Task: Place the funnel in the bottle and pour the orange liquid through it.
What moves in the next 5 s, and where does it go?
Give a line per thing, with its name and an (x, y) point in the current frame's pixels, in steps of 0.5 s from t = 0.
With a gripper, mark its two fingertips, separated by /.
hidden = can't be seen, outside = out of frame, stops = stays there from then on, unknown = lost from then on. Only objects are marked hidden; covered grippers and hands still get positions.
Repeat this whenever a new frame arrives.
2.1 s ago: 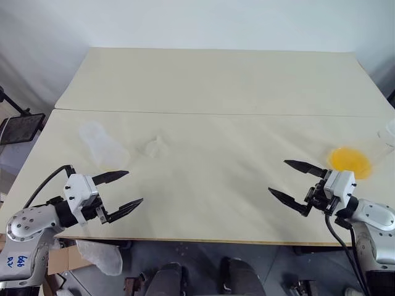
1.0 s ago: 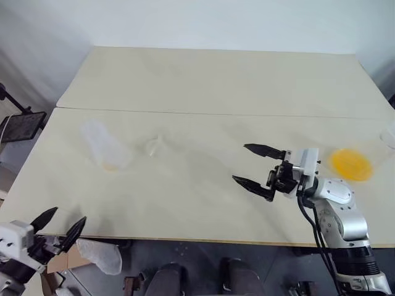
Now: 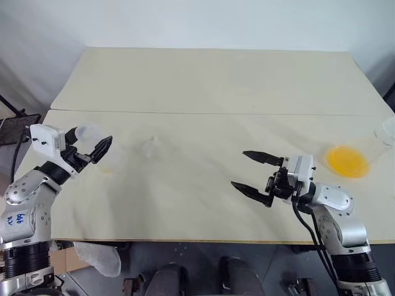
frosted plastic conical bottle: (102, 148) (111, 140) (167, 135) (233, 147) stops
small clear funnel: (152, 147) (146, 146) hidden hidden hidden (174, 140) (184, 129) (178, 121) (165, 116) (155, 125) (149, 138)
left gripper: (85, 125)/(112, 136) (98, 123)/(119, 130) (163, 116)/(178, 129) (235, 125)/(243, 145) (225, 119)/(234, 146) (167, 111)/(179, 136) (97, 163)/(118, 179) (107, 165)/(131, 179) (131, 131)/(155, 143) (130, 118)/(152, 130) (130, 115)/(149, 128)
right gripper: (242, 152)/(231, 181) (246, 156)/(232, 184) (279, 166)/(259, 191) (311, 177)/(283, 199) (306, 173)/(276, 196) (288, 164)/(264, 190) (263, 157)/(248, 188) (259, 162)/(247, 193) (262, 164)/(248, 193) (265, 165)/(248, 192) (266, 166)/(246, 191)

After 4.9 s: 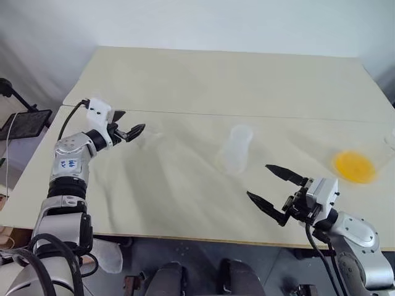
small clear funnel: (149, 138) (148, 139) (147, 139) (147, 140) (147, 140) (154, 138) (172, 133) (205, 131) (220, 129) (232, 126) (234, 125)
left gripper: (126, 112)/(146, 125) (145, 128)/(162, 140) (125, 131)/(143, 144) (132, 135)/(145, 145) (141, 138)/(147, 143) (150, 136)/(153, 138) (162, 128)/(164, 131) (198, 126)/(200, 129) (214, 123)/(215, 126) (226, 121)/(227, 123) (227, 121)/(229, 124)
right gripper: (265, 165)/(246, 191) (267, 166)/(248, 192) (266, 166)/(247, 192) (269, 166)/(249, 192) (273, 165)/(252, 191) (278, 165)/(256, 192) (283, 167)/(260, 195) (284, 169)/(259, 194) (284, 169)/(258, 193) (283, 169)/(256, 193) (281, 170)/(253, 193)

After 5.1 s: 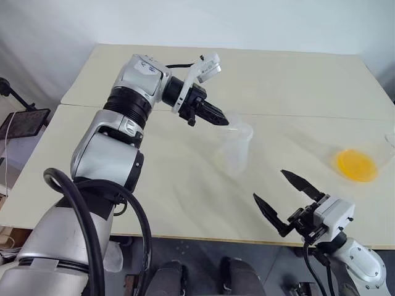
small clear funnel: (234, 125) (241, 125) (242, 125) (243, 125) (243, 126) (238, 126) (241, 126) stops
large clear conical flask: (368, 155) (368, 155) (368, 155) (368, 155) (367, 154) (365, 153) (365, 153) (366, 153) (362, 149) (331, 136) (289, 130)
left gripper: (228, 121)/(229, 124) (232, 109)/(241, 124) (213, 122)/(221, 141) (187, 141)/(192, 164) (174, 145)/(179, 170) (177, 135)/(184, 162) (178, 137)/(186, 164) (179, 137)/(188, 165) (180, 135)/(189, 163) stops
right gripper: (281, 170)/(253, 193) (281, 170)/(253, 193) (319, 183)/(292, 199) (366, 199)/(340, 207) (394, 207)/(382, 209) (394, 174)/(394, 177) (394, 133)/(384, 135) (394, 124)/(383, 125) (391, 124)/(376, 124) (360, 113)/(333, 116) (298, 105)/(274, 122)

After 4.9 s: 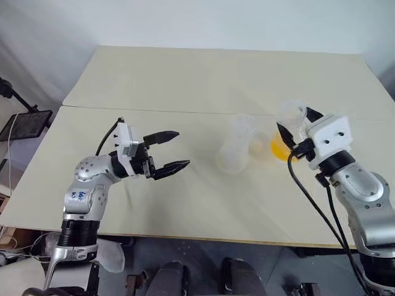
large clear conical flask: (289, 132) (289, 121) (297, 108) (298, 101) (296, 99) (299, 96) (302, 91) (303, 87) (304, 85) stops
left gripper: (180, 133)/(190, 161) (182, 134)/(193, 162) (184, 134)/(196, 162) (185, 135)/(197, 162) (187, 135)/(199, 162) stops
right gripper: (302, 106)/(276, 122) (285, 101)/(265, 121) (281, 96)/(263, 119) (274, 94)/(260, 119) (269, 97)/(258, 122) (270, 97)/(259, 121) (272, 94)/(262, 118) (271, 92)/(262, 116) stops

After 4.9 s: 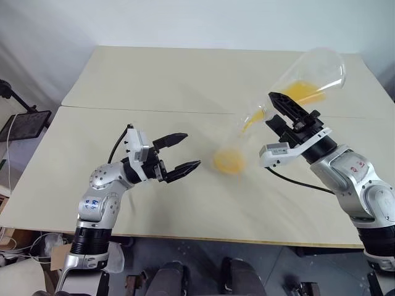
large clear conical flask: (302, 83) (302, 83) (304, 80) (304, 77) (305, 75) (305, 74) (305, 74) (305, 73) (302, 82) (335, 100) (367, 141)
right gripper: (268, 93)/(260, 117) (268, 94)/(261, 117) (268, 92)/(261, 115) (268, 90)/(261, 114) (268, 89)/(260, 113) (268, 90)/(261, 113) (268, 90)/(261, 113) (268, 91)/(261, 113) (270, 92)/(259, 116) (340, 82)/(311, 98) (394, 118)/(373, 120)

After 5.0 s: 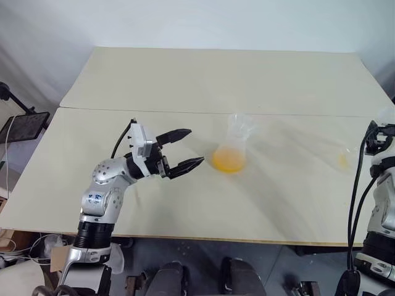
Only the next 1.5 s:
large clear conical flask: (367, 141) (370, 153) (369, 156) (369, 157)
right gripper: (394, 118)/(373, 120) (394, 127)/(381, 128) (394, 135)/(384, 136) (394, 139)/(393, 139)

